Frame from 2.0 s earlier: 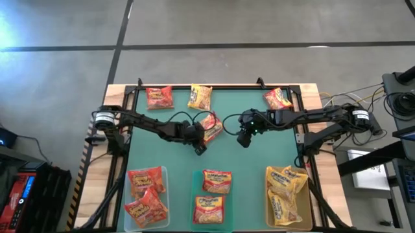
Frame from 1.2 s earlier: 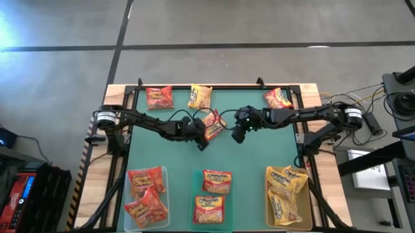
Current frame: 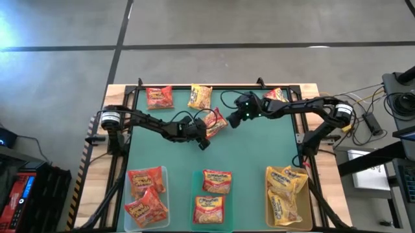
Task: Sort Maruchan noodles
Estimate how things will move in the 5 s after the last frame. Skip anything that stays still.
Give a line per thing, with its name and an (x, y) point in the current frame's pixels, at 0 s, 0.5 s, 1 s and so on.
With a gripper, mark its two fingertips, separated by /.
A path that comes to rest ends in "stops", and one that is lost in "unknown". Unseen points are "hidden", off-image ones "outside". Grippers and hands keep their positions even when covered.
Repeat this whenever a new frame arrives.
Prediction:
red and yellow noodle packet: (213, 123) (213, 123) (213, 123) (213, 123) (211, 129) (209, 131) (210, 157) (213, 184) (217, 188) stops
robot's left gripper: (202, 131)/(203, 133) (201, 132)/(203, 134) (201, 131)/(203, 133) (203, 131)/(205, 133) (198, 134)/(199, 136) (189, 132)/(191, 135) (179, 120)/(181, 122) (179, 120)/(181, 122) (179, 120)/(181, 122) (174, 108)/(177, 109) (190, 100)/(191, 101)
robot's right gripper: (227, 118)/(231, 114) (220, 120)/(226, 117) (215, 123)/(219, 121) (215, 125)/(217, 123) (216, 127)/(216, 126) (215, 128)/(216, 127) (217, 147)/(217, 146) (220, 181)/(219, 178) (223, 188)/(221, 182) (223, 158)/(222, 151) (224, 139)/(224, 133)

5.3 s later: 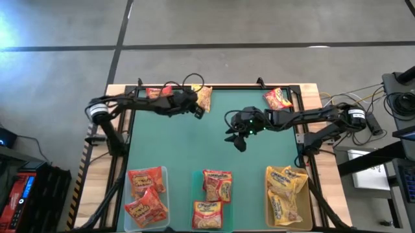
yellow noodle packet: (200, 98) (200, 98) (200, 98) (201, 103) (202, 110) (202, 117) (209, 132) (214, 138) stops
robot's left gripper: (195, 102)/(196, 103) (197, 98)/(198, 98) (196, 110)/(197, 111) (201, 94)/(202, 95) (198, 95)/(199, 96) (196, 113)/(197, 114) (211, 134)/(211, 135) (207, 139)/(207, 140) (207, 139)/(208, 140) (214, 137)/(215, 139) (215, 138)/(216, 139)
robot's right gripper: (225, 140)/(226, 134) (225, 140)/(226, 134) (226, 140)/(227, 134) (226, 140)/(227, 134) (227, 140)/(228, 134) (227, 141)/(228, 135) (227, 141)/(228, 135) (233, 141)/(235, 134) (234, 129)/(236, 125) (229, 126)/(233, 122) (228, 128)/(232, 126)

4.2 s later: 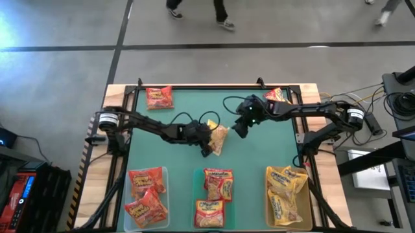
yellow noodle packet: (215, 137) (215, 137) (216, 137) (218, 137) (219, 138) (220, 138) (221, 138) (225, 140) (236, 143) (254, 172) (281, 198)
robot's left gripper: (211, 137)/(211, 139) (215, 137)/(216, 139) (216, 138)/(216, 139) (217, 138)/(218, 139) (219, 138)/(220, 139) (221, 136)/(222, 137) (221, 134)/(221, 135) (205, 122)/(206, 123) (196, 119)/(197, 120) stops
robot's right gripper: (232, 128)/(235, 123) (229, 127)/(234, 124) (226, 130)/(230, 128) (221, 133)/(225, 131) (220, 135)/(224, 132) (221, 135)/(223, 132) (221, 135)/(223, 133) (223, 136)/(225, 134) (231, 138)/(233, 135) (250, 169)/(251, 166) (278, 196)/(280, 192)

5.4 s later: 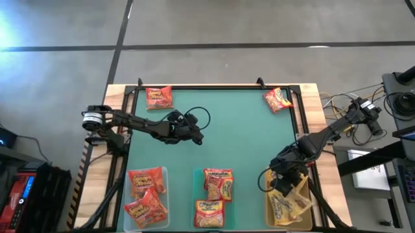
orange-red noodle packet: (160, 98) (160, 98) (160, 98) (160, 98) (160, 98) (161, 98) (172, 110) (182, 121) (189, 125) (196, 129) (200, 132)
robot's left gripper: (194, 120)/(195, 121) (193, 118)/(194, 119) (192, 112)/(193, 113) (164, 99)/(165, 100) (157, 93)/(158, 94) (159, 97)/(160, 98) (169, 107)/(170, 107) (186, 122)/(187, 123) (205, 134)/(206, 135) (188, 137)/(189, 138) (195, 137)/(197, 139)
robot's right gripper: (285, 197)/(290, 193) (287, 198)/(292, 194) (261, 165)/(264, 159) (252, 146)/(256, 139) (247, 141)/(251, 134) (246, 141)/(249, 134) (246, 141)/(249, 134) (246, 141)/(249, 133) (244, 141)/(247, 133) (236, 136)/(237, 128) (232, 133)/(234, 126)

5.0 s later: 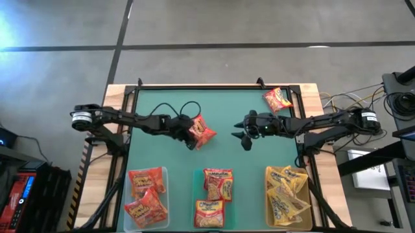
orange-red noodle packet: (200, 132) (200, 132) (205, 130) (211, 129) (216, 128) (217, 128) (219, 129) stops
robot's left gripper: (195, 137)/(197, 139) (185, 131)/(190, 134) (190, 133)/(195, 135) (202, 132)/(205, 135) (200, 124)/(203, 126) (201, 122)/(205, 123) (210, 124)/(213, 125) (215, 129)/(217, 130) (216, 129)/(217, 129) stops
robot's right gripper: (232, 133)/(234, 126) (223, 133)/(225, 127) (217, 130)/(220, 125) (219, 128)/(223, 122) (225, 130)/(228, 124) (225, 130)/(229, 124) (226, 131)/(229, 125) (226, 131)/(229, 125) (226, 130)/(229, 125) (230, 128)/(234, 122) (235, 126)/(239, 119)

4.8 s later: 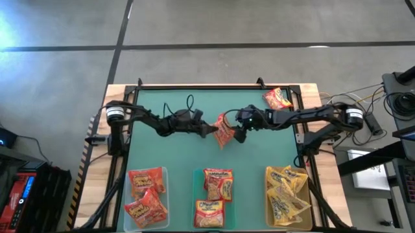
orange-red noodle packet: (223, 131) (219, 129) (194, 143) (164, 161) (142, 169) (138, 176) (137, 181) (141, 183) (141, 181) stops
robot's left gripper: (218, 128)/(218, 129) (214, 127)/(214, 128) (200, 140)/(201, 141) (169, 172)/(169, 173) (143, 161)/(143, 162) (138, 171)/(138, 173) (137, 177)/(138, 180) (135, 173)/(136, 176) (148, 159)/(149, 162) (173, 125)/(174, 128) (173, 129)/(175, 132)
robot's right gripper: (232, 127)/(235, 121) (245, 120)/(249, 114) (255, 112)/(260, 107) stops

